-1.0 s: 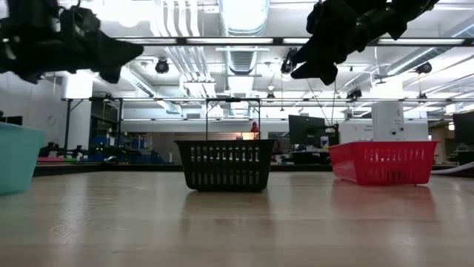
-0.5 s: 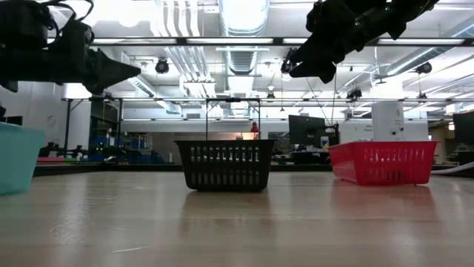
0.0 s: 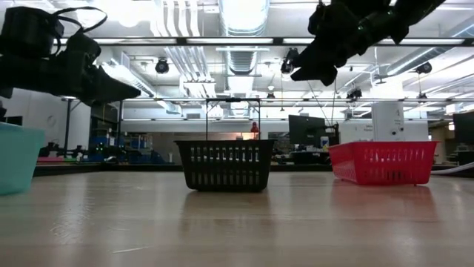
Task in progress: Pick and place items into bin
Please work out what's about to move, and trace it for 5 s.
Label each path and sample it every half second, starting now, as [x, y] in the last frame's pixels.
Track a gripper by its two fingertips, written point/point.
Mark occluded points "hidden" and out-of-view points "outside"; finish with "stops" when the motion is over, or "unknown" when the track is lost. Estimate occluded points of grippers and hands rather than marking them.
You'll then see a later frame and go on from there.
robot's left gripper: [138, 93]/[138, 93] [127, 90]/[127, 90] [128, 96]/[128, 96] [128, 104]/[128, 104] [128, 108]/[128, 108] [128, 107]/[128, 107] [128, 111]/[128, 111] stops
robot's right gripper: [291, 67]/[290, 78] [301, 46]/[296, 60] [319, 50]/[314, 59] [327, 55]/[327, 55] [351, 52]/[351, 53] [374, 32]/[374, 32] [382, 45]/[382, 45] [376, 60]/[376, 60] stops

